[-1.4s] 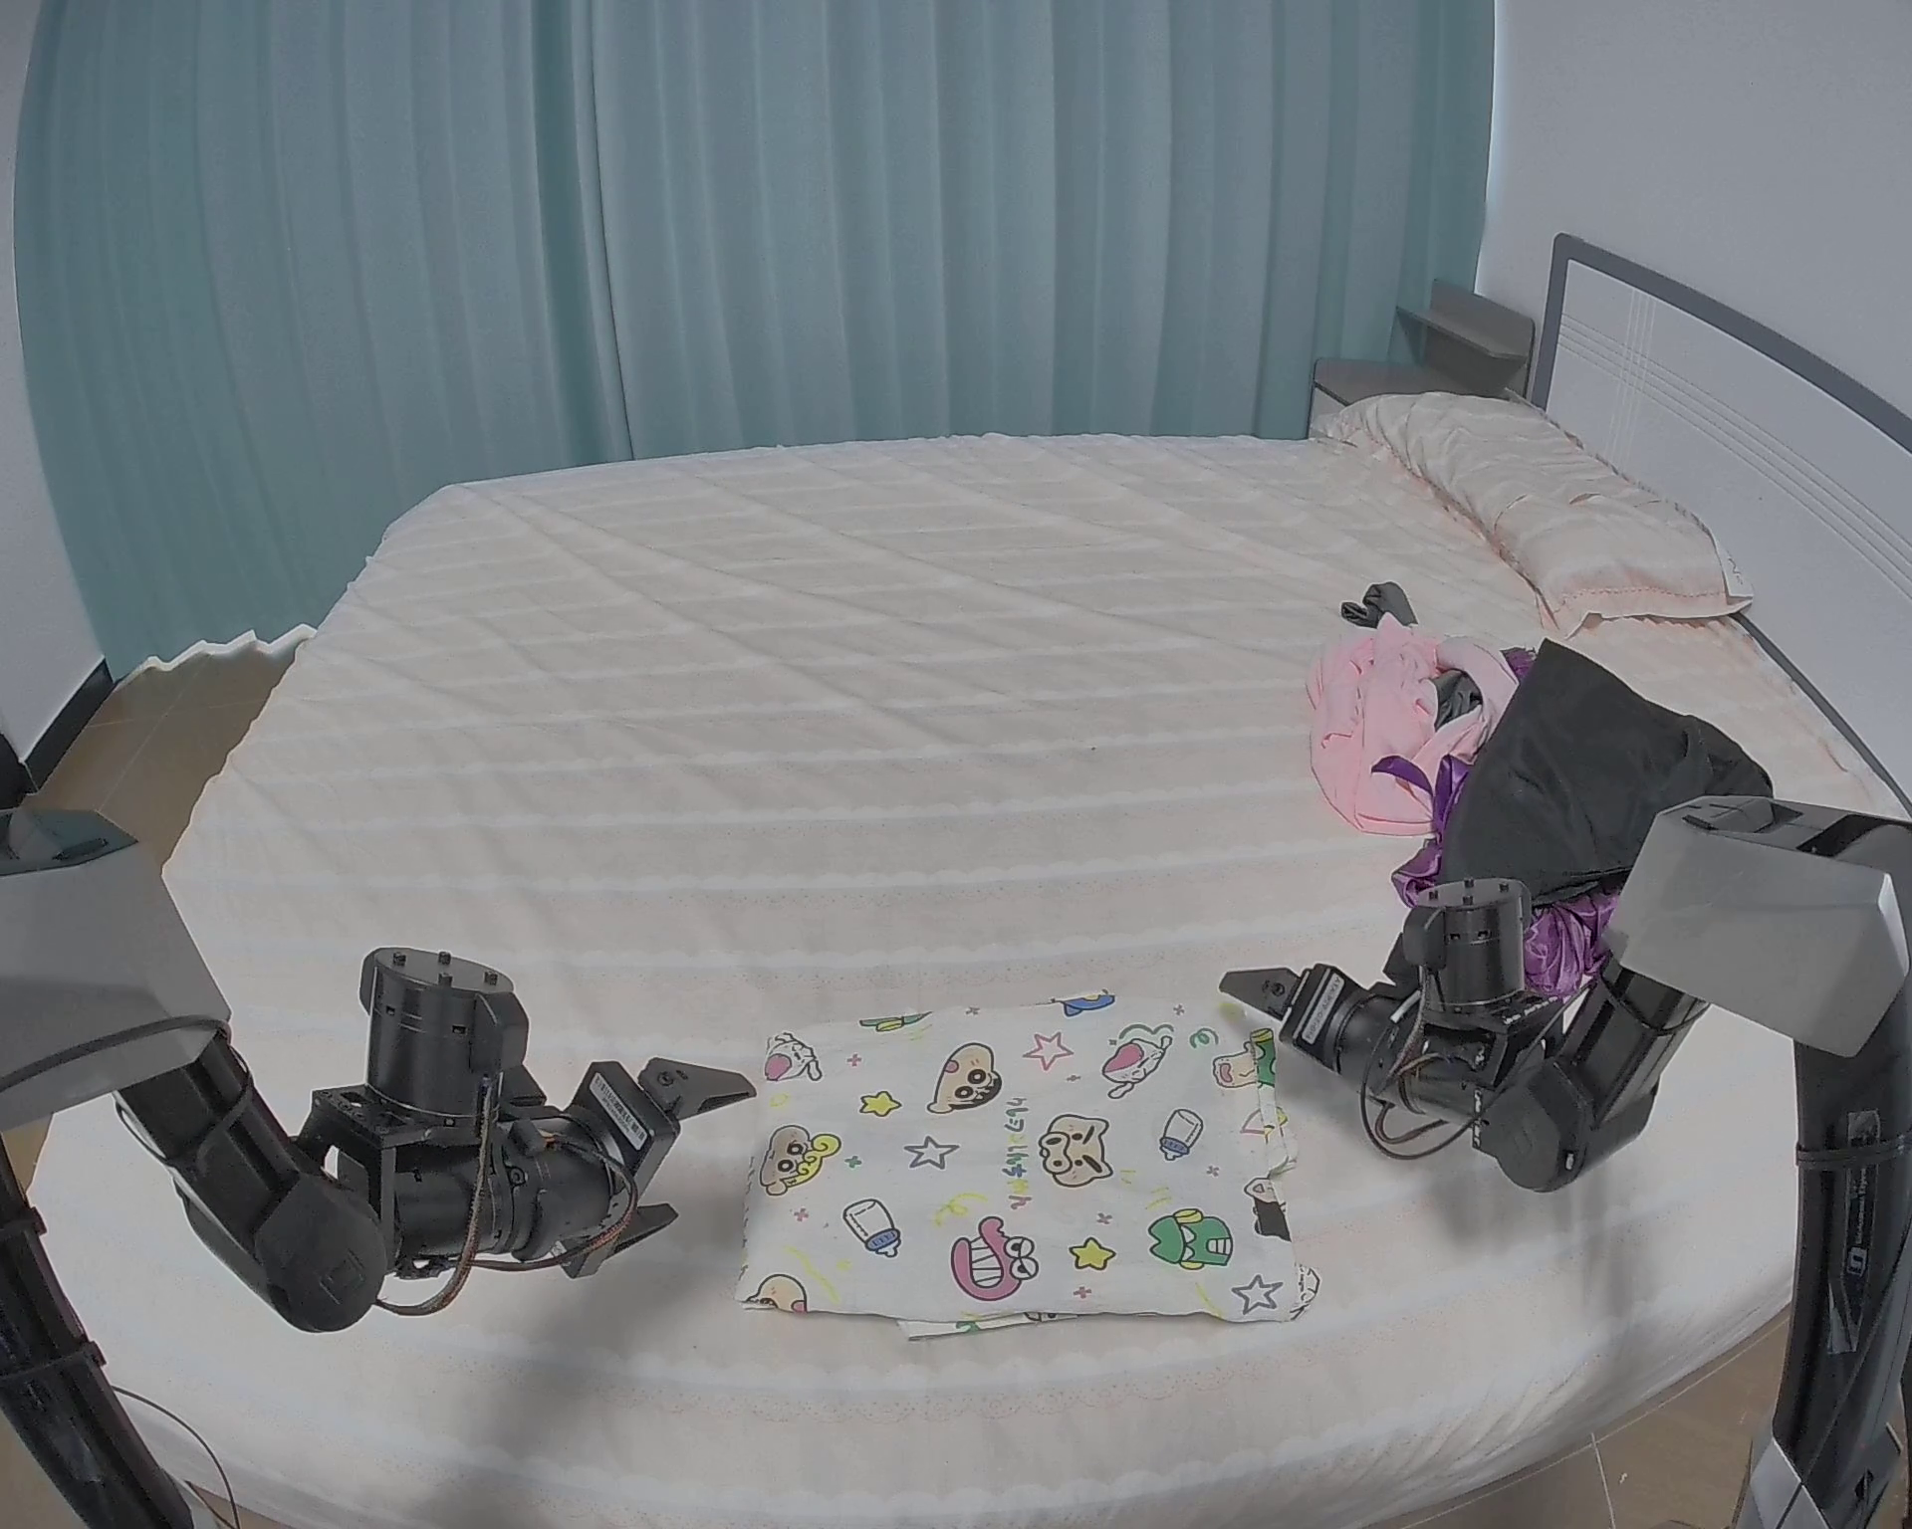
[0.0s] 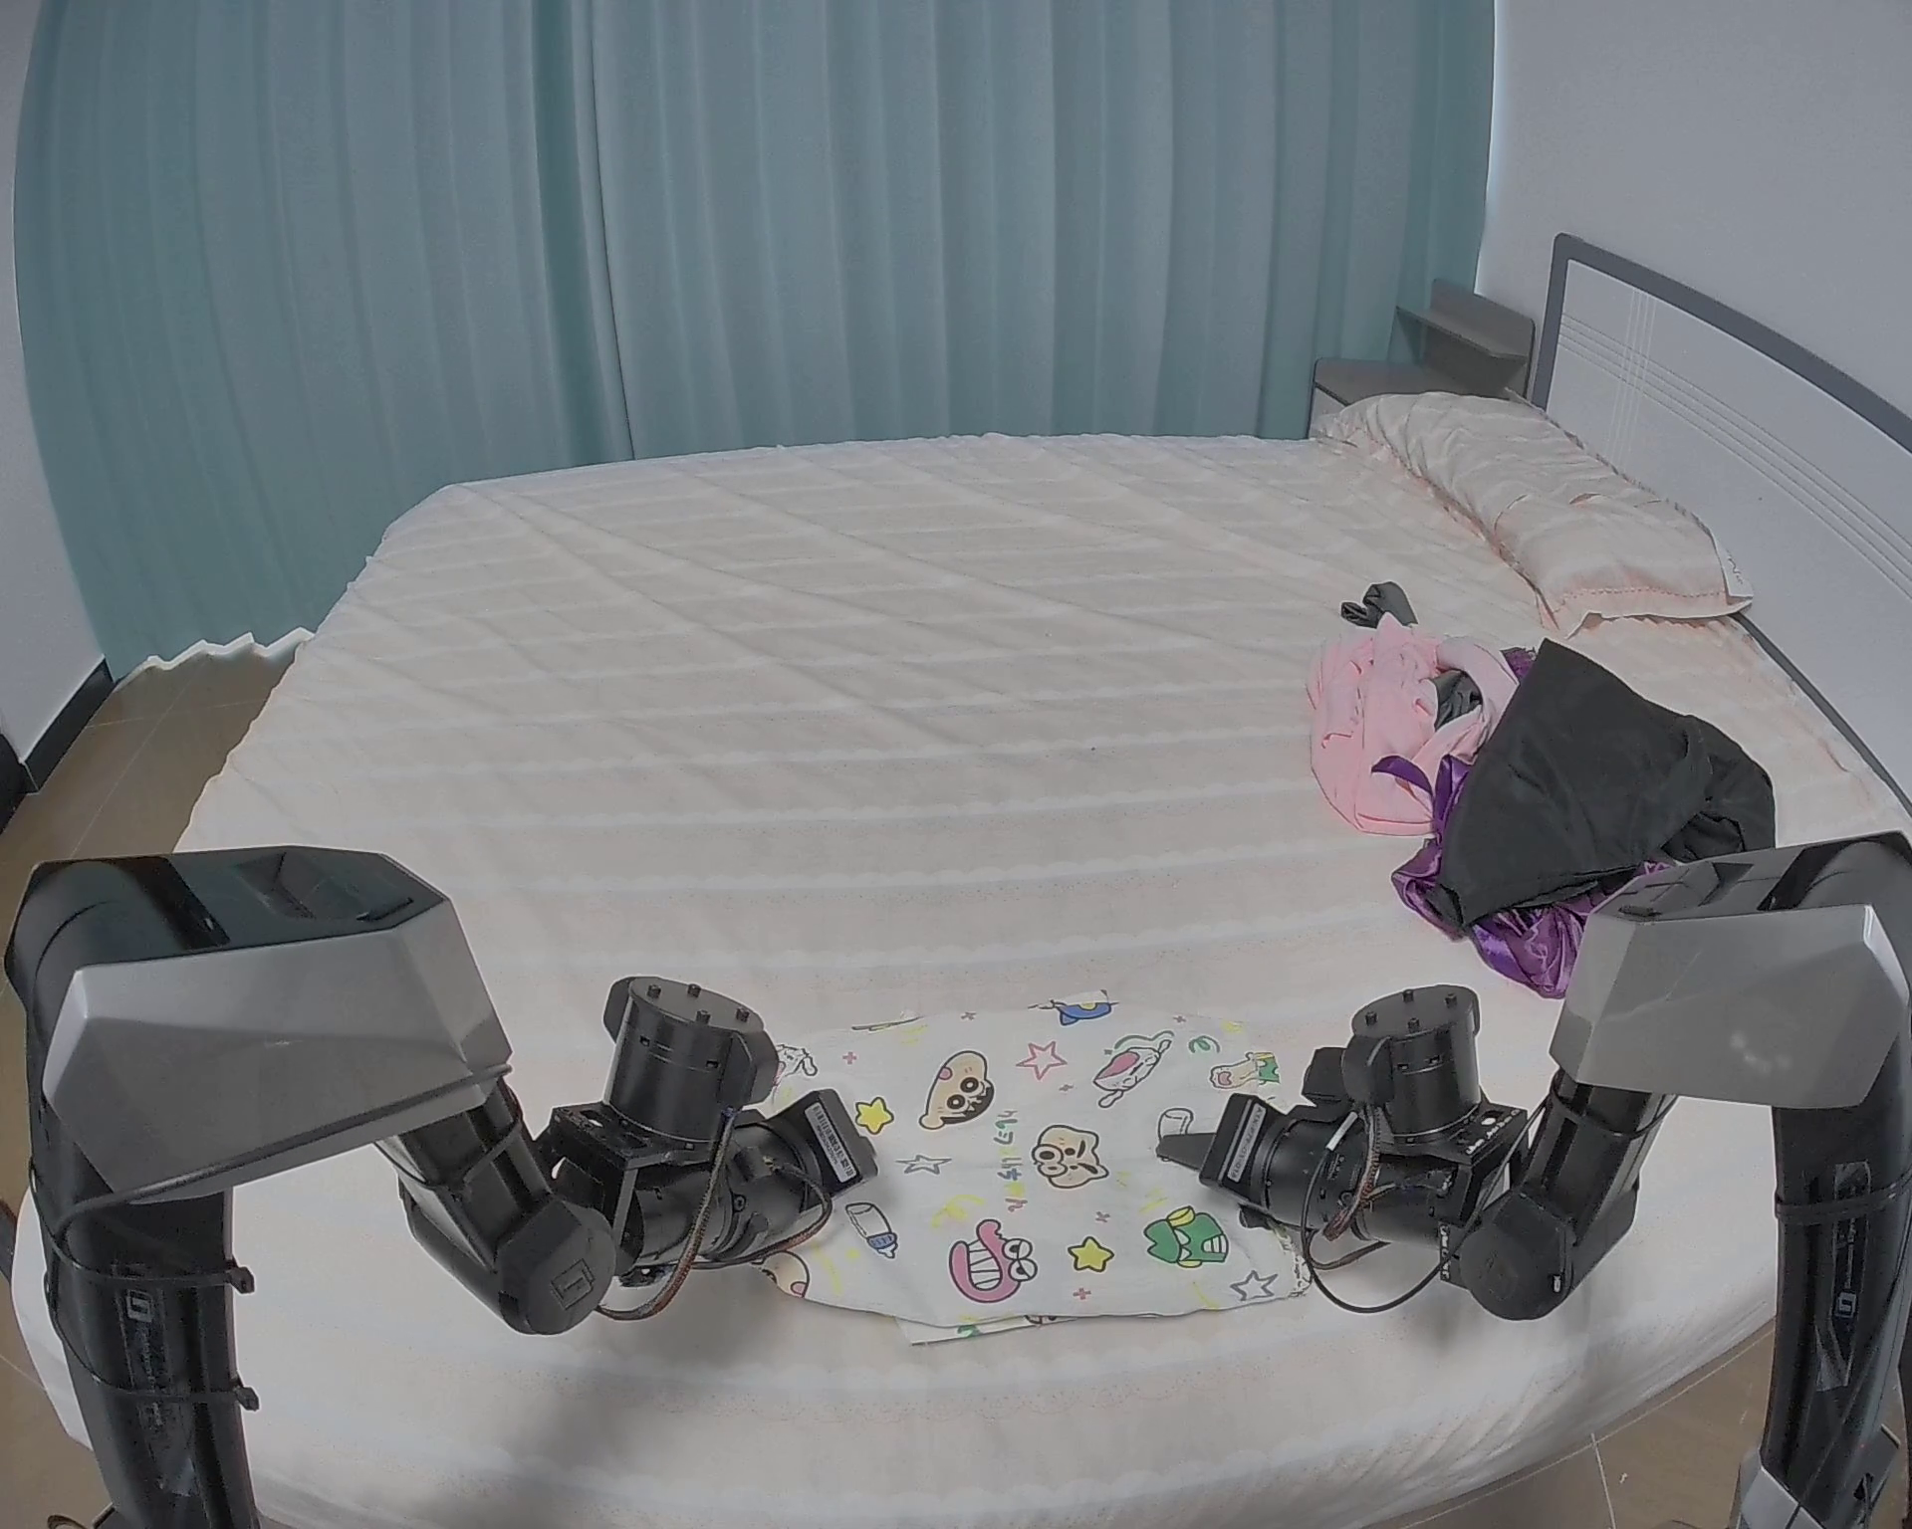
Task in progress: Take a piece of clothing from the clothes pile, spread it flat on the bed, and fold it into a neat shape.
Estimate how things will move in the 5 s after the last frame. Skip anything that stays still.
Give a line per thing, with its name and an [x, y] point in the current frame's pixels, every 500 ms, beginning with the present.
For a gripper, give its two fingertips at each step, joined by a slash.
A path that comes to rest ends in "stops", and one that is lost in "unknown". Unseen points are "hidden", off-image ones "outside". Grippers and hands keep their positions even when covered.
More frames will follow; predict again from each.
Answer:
cartoon print white garment: [1025, 1162] [1033, 1171] [1042, 1181] [1048, 1192] [1043, 1209] [1039, 1226] [1037, 1233] stops
robot's left gripper: [849, 1152]/[860, 1146] [850, 1131]/[860, 1123] [854, 1138]/[864, 1130] [860, 1148]/[869, 1140] [862, 1159]/[872, 1151] [795, 1237]/[888, 1174] [699, 1183]/[808, 1102] [699, 1160]/[804, 1070] [706, 1139]/[802, 1036] [779, 1161]/[877, 1053] [801, 1242]/[911, 1152]
robot's right gripper: [1170, 1140]/[1176, 1144] [1197, 1133]/[1202, 1136] [1210, 1130]/[1216, 1133] [1228, 1131]/[1233, 1135] [1233, 1132]/[1238, 1136] [1204, 1135]/[1279, 1173] [1264, 1222]/[1368, 1210] [1259, 1329]/[1347, 1293] [1327, 1352]/[1330, 1350] [1302, 1382]/[1374, 1333] [1283, 1356]/[1376, 1292]

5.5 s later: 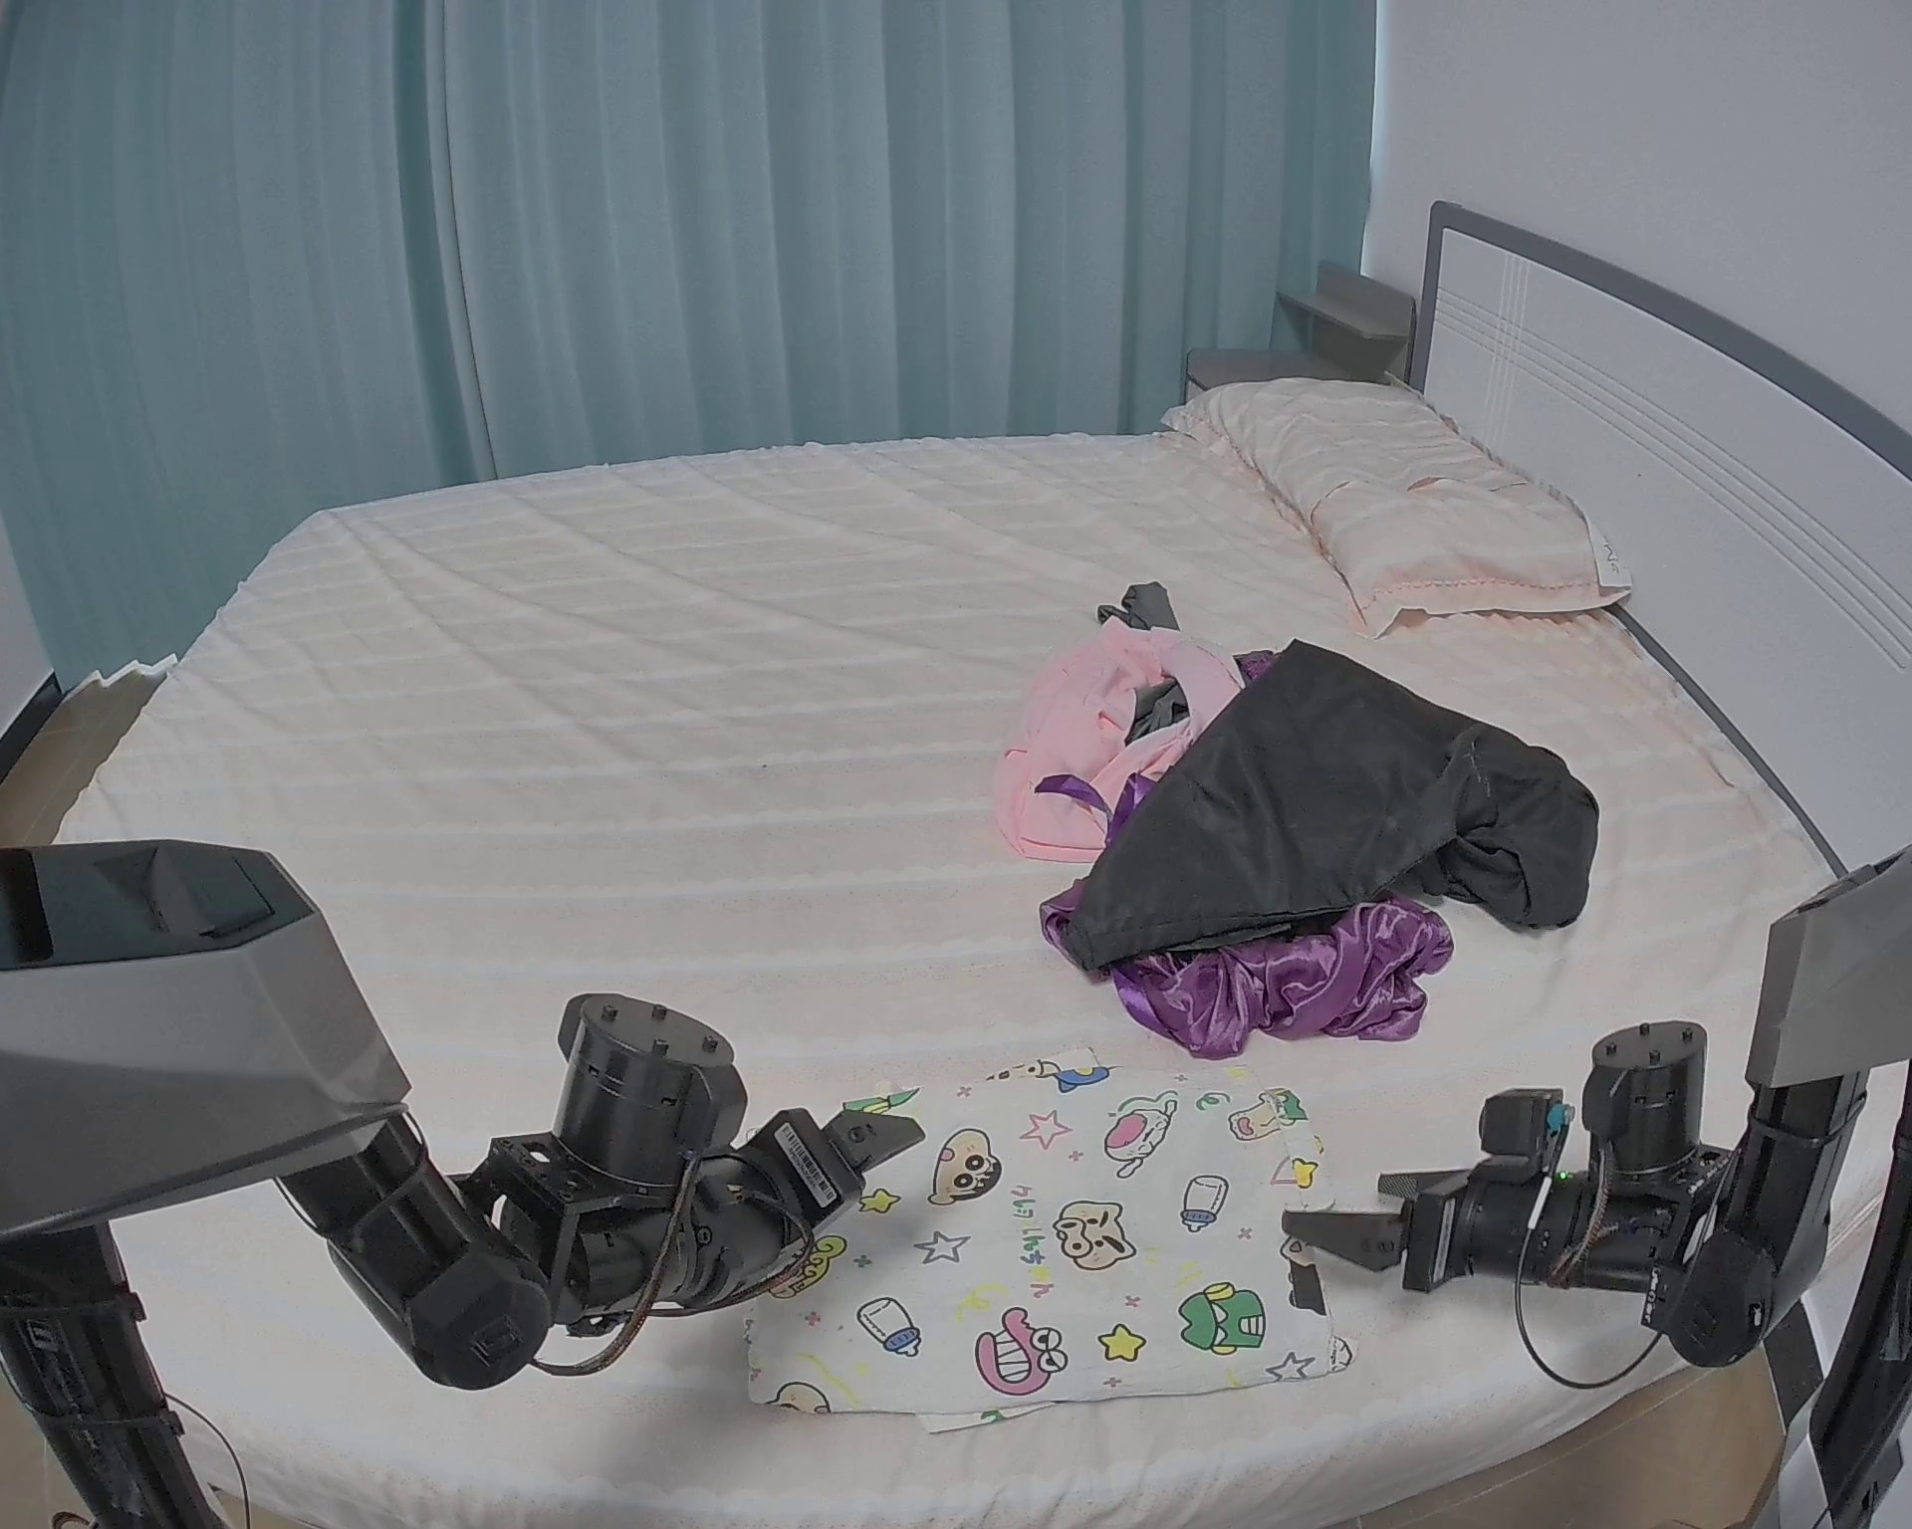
robot's left gripper: [802, 1227]/[912, 1134] [785, 1226]/[897, 1135] [788, 1251]/[902, 1167] [791, 1255]/[906, 1171] [793, 1256]/[908, 1173] [771, 1198]/[884, 1108] [541, 970]/[656, 858] [200, 944]/[318, 856] outside/[36, 1020] outside outside/[90, 1251]
robot's right gripper: [1290, 1221]/[1384, 1187] [1221, 1028]/[1312, 1057] [1165, 1056]/[1258, 1092] [1222, 1074]/[1226, 1075] [1249, 1052]/[1253, 1053] [1255, 992]/[1343, 1041] [1464, 906]/[1548, 955] [1701, 1034]/[1769, 1039] [1795, 1234]/[1871, 1187] [1815, 1266]/outside [1797, 1287]/[1903, 1213]

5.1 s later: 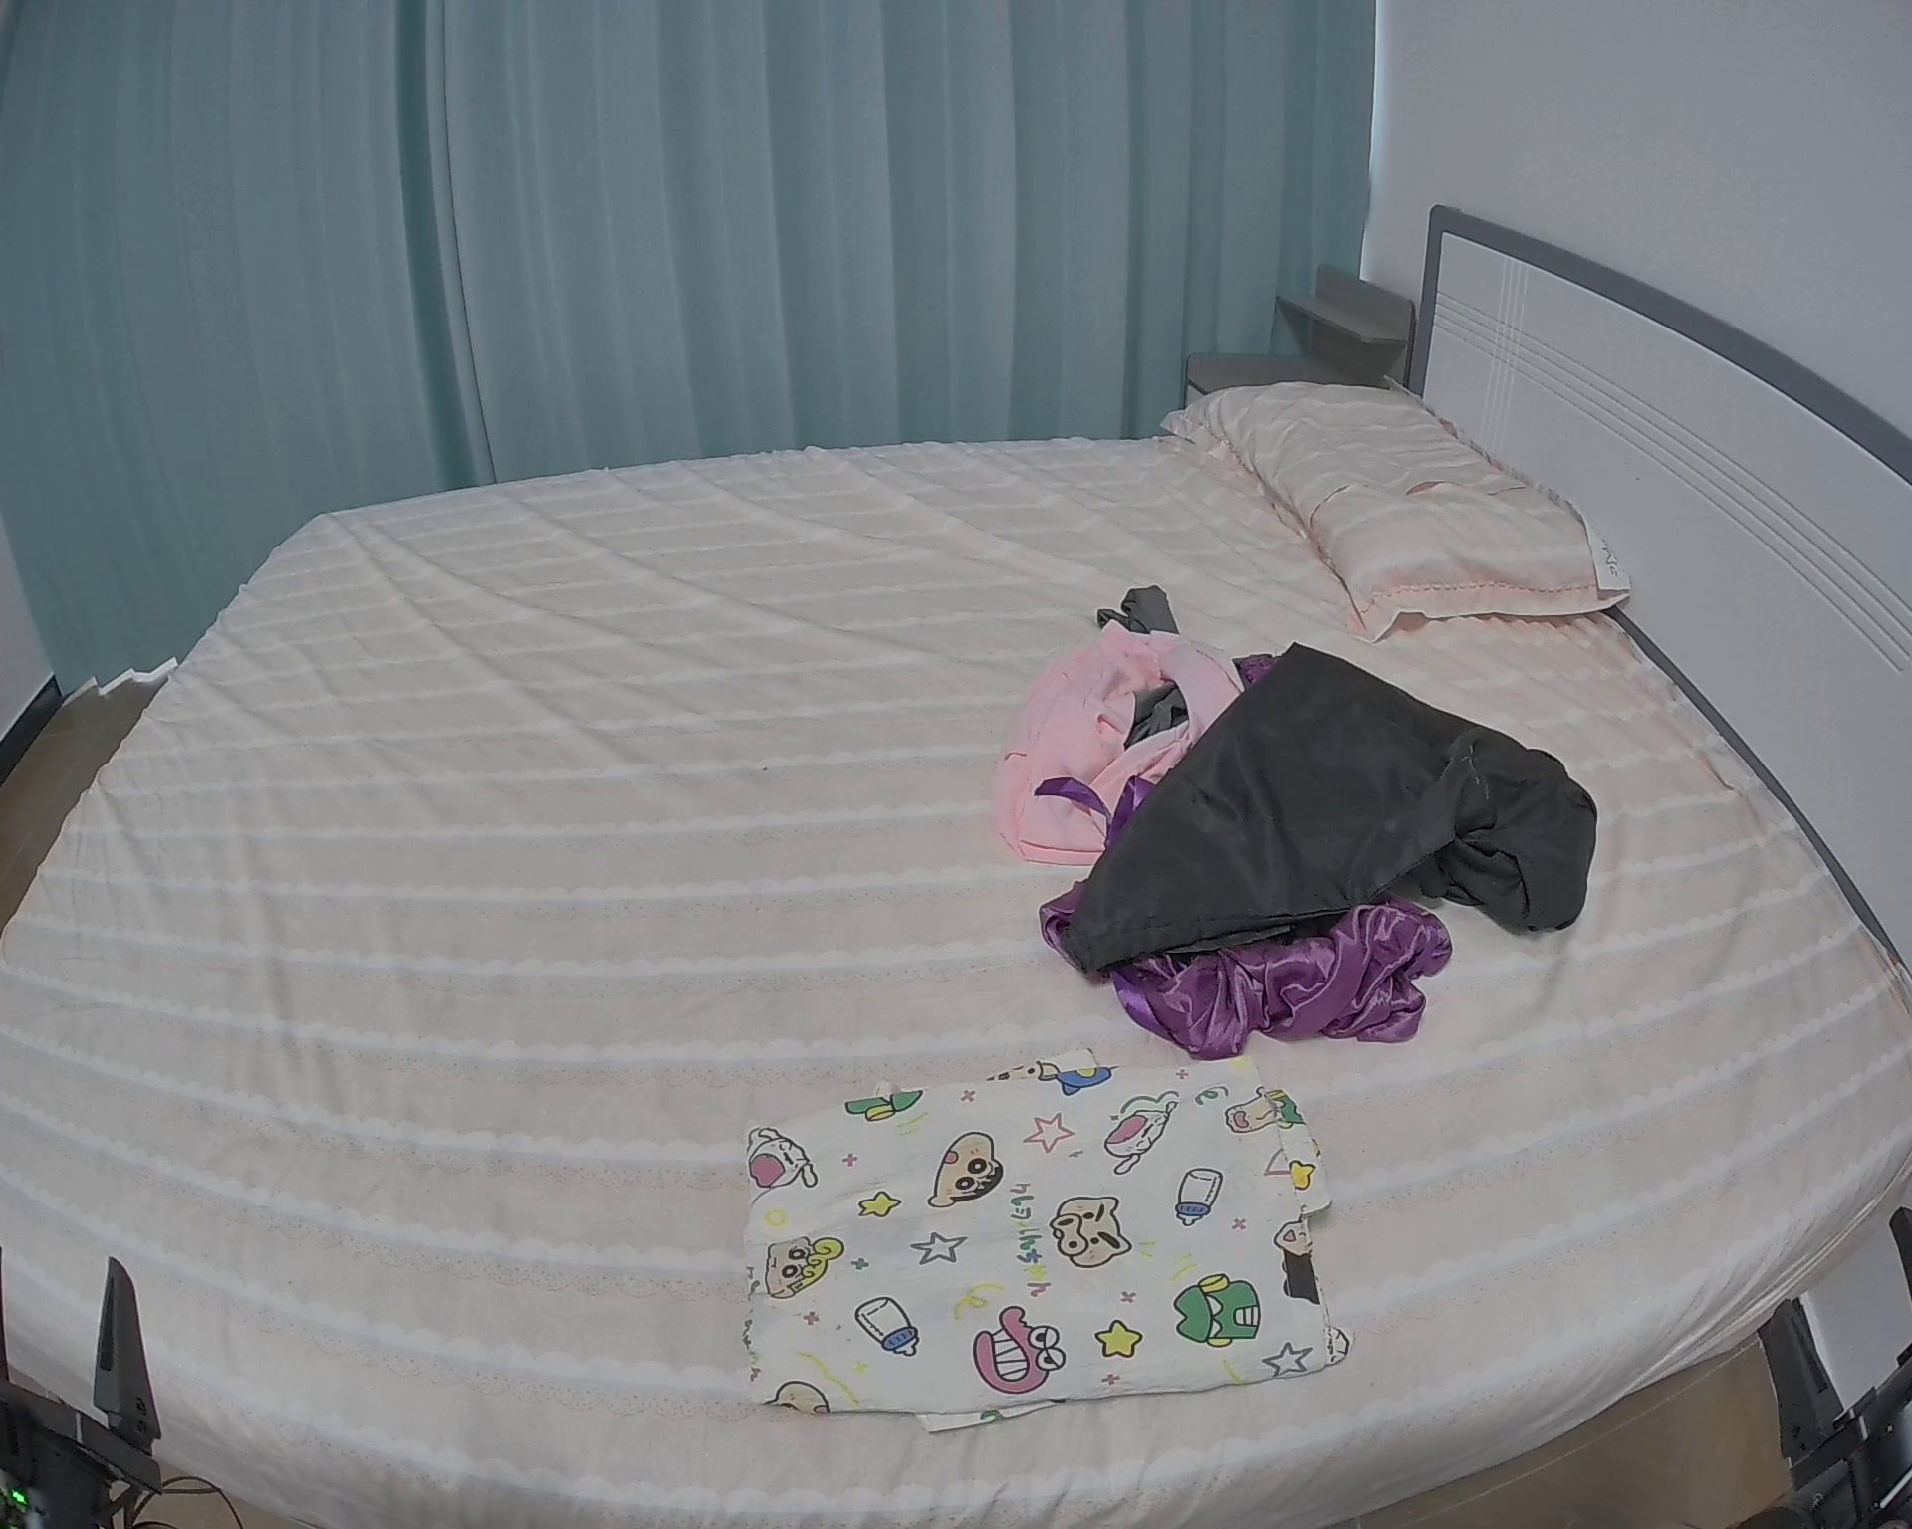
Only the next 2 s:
robot's left gripper: outside/[115, 1265] [79, 1254]/[209, 1332] [36, 1245]/[163, 1294] [71, 1259]/[207, 1330] [80, 1274]/[206, 1329]

